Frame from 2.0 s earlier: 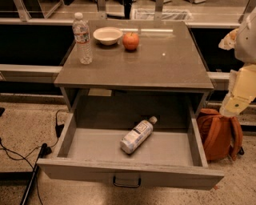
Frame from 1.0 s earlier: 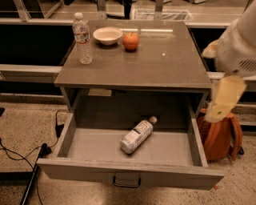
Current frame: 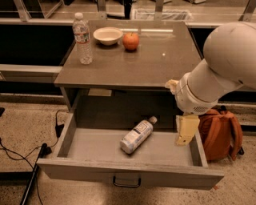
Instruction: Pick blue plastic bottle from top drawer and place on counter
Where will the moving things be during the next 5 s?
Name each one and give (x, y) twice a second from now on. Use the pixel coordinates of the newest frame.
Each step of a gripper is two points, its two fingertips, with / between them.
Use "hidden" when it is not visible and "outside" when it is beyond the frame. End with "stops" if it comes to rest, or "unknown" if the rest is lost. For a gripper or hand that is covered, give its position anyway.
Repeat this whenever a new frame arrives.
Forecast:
plastic bottle with blue and white label: (138, 136) (138, 136) (138, 136) (138, 136) (140, 136) (141, 136) (142, 135) (143, 129) (145, 119) (147, 113) (148, 111)
robot gripper with yellow fingers: (166, 85)/(181, 145) (153, 98)/(177, 146) (140, 111)/(173, 148) (131, 121)/(168, 150) (130, 126)/(161, 150) (130, 131)/(154, 151) (131, 134)/(147, 149) (130, 128)/(146, 145) (131, 117)/(147, 135) (134, 110)/(149, 130) (134, 107)/(149, 128)

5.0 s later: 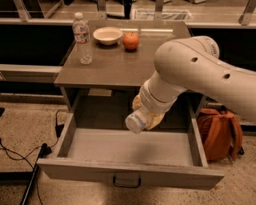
plastic bottle with blue and white label: (148, 111) (152, 103) (158, 89) (163, 82) (166, 80) (166, 70) (166, 60) (165, 60) (164, 58) (162, 57) (158, 59)
robot gripper with yellow fingers: (134, 107)/(149, 128) (138, 99)/(153, 120) (144, 82)/(158, 104) (149, 72)/(162, 94) (151, 70)/(163, 92) (153, 59)/(163, 81) (156, 49)/(164, 70) (154, 49)/(161, 69) (154, 47)/(161, 68) (153, 44)/(161, 68) (153, 38)/(164, 72)

